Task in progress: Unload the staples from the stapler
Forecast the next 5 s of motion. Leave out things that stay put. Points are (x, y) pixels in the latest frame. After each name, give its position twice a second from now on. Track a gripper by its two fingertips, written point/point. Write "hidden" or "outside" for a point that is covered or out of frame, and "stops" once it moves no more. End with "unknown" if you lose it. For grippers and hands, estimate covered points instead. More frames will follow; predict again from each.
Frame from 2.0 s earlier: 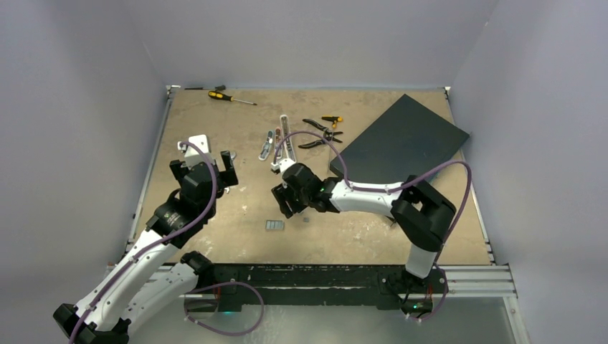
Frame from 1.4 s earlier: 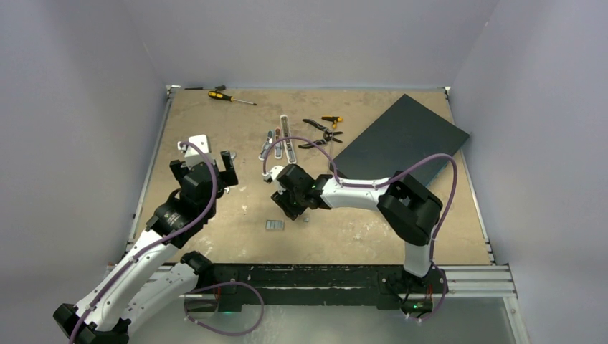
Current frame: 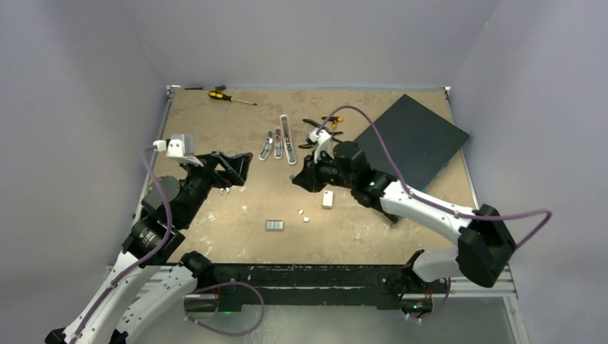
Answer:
small silver staple strip: (292, 177) (290, 171) (286, 165) (280, 161) (279, 164) (276, 168) (275, 169) (276, 168) (279, 163) hidden hidden
left gripper: (251, 154)/(241, 184) (260, 153)/(259, 179) (268, 157)/(270, 179) (277, 164)/(276, 182) (276, 158)/(278, 178) (278, 162)/(279, 172) (278, 163)/(278, 170) (279, 162)/(279, 169) (282, 160)/(282, 166) (284, 184)/(285, 189) (280, 207)/(280, 212)
right gripper: (292, 180)/(293, 182) (291, 170)/(291, 174) (287, 164)/(288, 169) (281, 159)/(282, 164) (280, 163)/(281, 169) (277, 168)/(278, 173) (275, 168)/(276, 175) (279, 159)/(279, 176) (301, 148)/(297, 172) (315, 163)/(304, 179) (321, 170)/(307, 184)

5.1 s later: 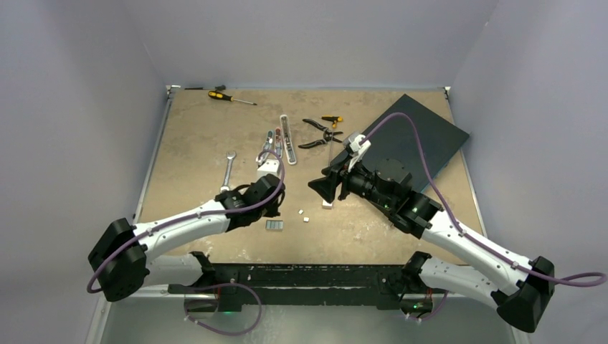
left gripper: (279, 210)/(279, 215) (278, 219)/(280, 222) (278, 223)/(280, 225) (277, 223)/(279, 225) (276, 223)/(279, 225) (276, 223)/(279, 225) (276, 223)/(279, 225) (276, 223)/(279, 225) (276, 223)/(280, 225) (276, 222)/(281, 226) (274, 215)/(280, 219)

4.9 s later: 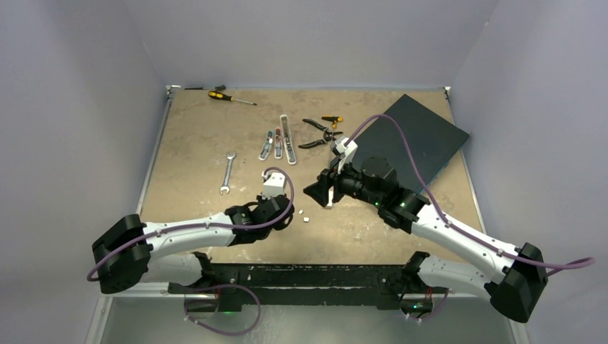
left gripper: (277, 220)/(283, 224) (260, 193)/(265, 199) (245, 183)/(251, 188) (238, 180)/(244, 185) stops
right gripper: (316, 177)/(303, 190) (308, 179)/(297, 188) (281, 205)/(284, 212) (269, 219)/(277, 223) (272, 224)/(278, 226) stops

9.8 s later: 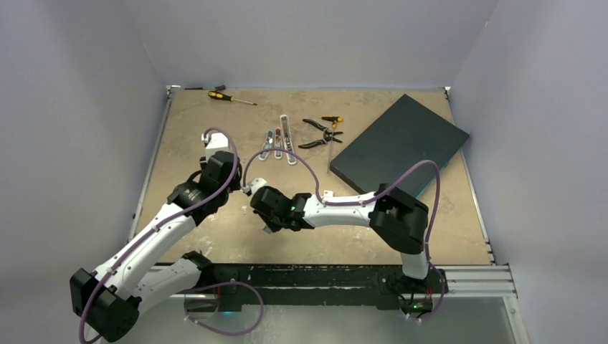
left gripper: (235, 183)/(241, 188) (228, 183)/(235, 188) (215, 189)/(221, 194) (201, 195)/(207, 201) (195, 201)/(201, 207) stops

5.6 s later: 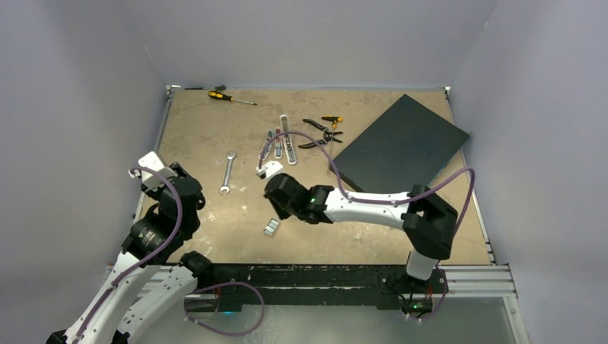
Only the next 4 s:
right gripper: (280, 219)/(286, 218) (290, 221)/(298, 220) (298, 224)/(307, 222) (300, 224)/(308, 222) (302, 223)/(307, 221) (288, 220)/(292, 219) (280, 225)/(283, 223) (276, 229)/(280, 227) (277, 231)/(281, 229)

